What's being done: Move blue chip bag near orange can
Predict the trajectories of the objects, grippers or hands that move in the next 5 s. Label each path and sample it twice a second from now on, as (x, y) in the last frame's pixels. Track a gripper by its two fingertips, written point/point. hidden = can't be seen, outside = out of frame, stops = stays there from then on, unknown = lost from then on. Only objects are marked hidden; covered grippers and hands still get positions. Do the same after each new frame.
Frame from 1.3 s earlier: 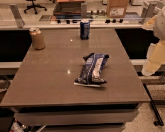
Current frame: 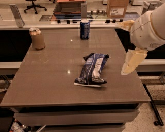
blue chip bag: (93, 70) (93, 70) (93, 70) (94, 69) (92, 66) (91, 65) (90, 64) (88, 57) (83, 47) (72, 40) (61, 38)
robot gripper: (115, 25)/(123, 74) (100, 30)/(109, 76) (90, 37)/(101, 78) (88, 46)/(98, 79) (88, 54)/(94, 74) (89, 59)/(92, 69) (89, 60)/(91, 65) (87, 53)/(90, 58) (82, 43)/(85, 47) (72, 35)/(75, 40) (61, 33)/(63, 38)

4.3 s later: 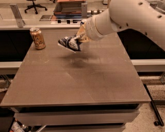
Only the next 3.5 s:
blue chip bag: (76, 40) (64, 39) (62, 41) (64, 44) (65, 48) stops
robot gripper: (76, 36)/(79, 41) (64, 34)/(67, 39) (60, 33)/(63, 40) (59, 32)/(63, 42) (58, 32)/(64, 44) (56, 22)/(69, 51) (62, 15)/(77, 52) (72, 11)/(85, 51)

